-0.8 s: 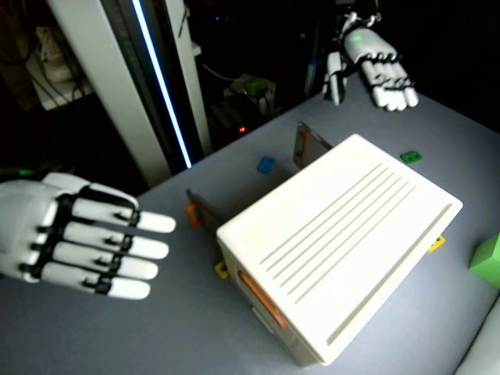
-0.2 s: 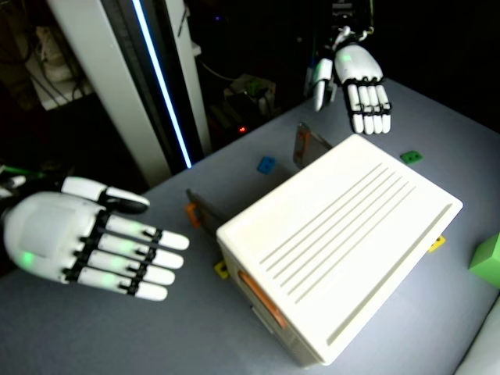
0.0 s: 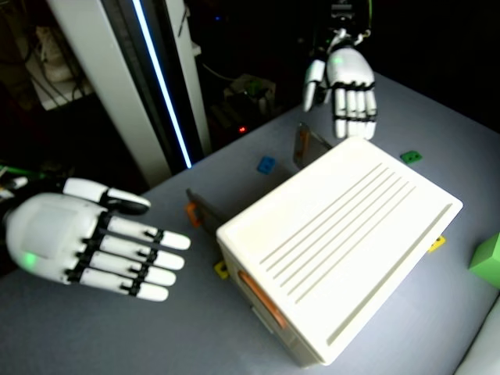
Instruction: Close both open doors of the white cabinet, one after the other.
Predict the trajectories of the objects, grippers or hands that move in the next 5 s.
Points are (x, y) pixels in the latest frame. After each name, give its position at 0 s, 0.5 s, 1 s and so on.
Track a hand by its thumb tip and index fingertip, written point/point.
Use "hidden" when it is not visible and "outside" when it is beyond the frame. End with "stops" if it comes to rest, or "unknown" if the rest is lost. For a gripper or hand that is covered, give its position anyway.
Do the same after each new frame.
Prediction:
translucent cabinet door with orange handle: (312, 152) (307, 155) (302, 160) hidden hidden hidden hidden hidden hidden hidden hidden
translucent cabinet door with orange handle: (207, 216) (207, 216) (207, 216) (207, 216) (207, 216) (209, 216) (209, 216) (223, 206) (231, 204) (241, 203) hidden
left robot hand: (150, 205)/(190, 243) (150, 206)/(190, 245) (150, 206)/(190, 245) (151, 206)/(190, 245) (152, 205)/(191, 245) (152, 199)/(193, 236) (156, 187)/(200, 220) (166, 175)/(212, 202) (178, 167)/(227, 189) (187, 163)/(238, 183) (197, 162)/(248, 180)
right robot hand: (306, 111)/(341, 138) (288, 112)/(315, 141) (277, 115)/(301, 144) (274, 120)/(296, 151) (271, 125)/(291, 158) (270, 123)/(289, 155) (284, 116)/(311, 146) (310, 109)/(348, 133) (312, 105)/(355, 127) stops

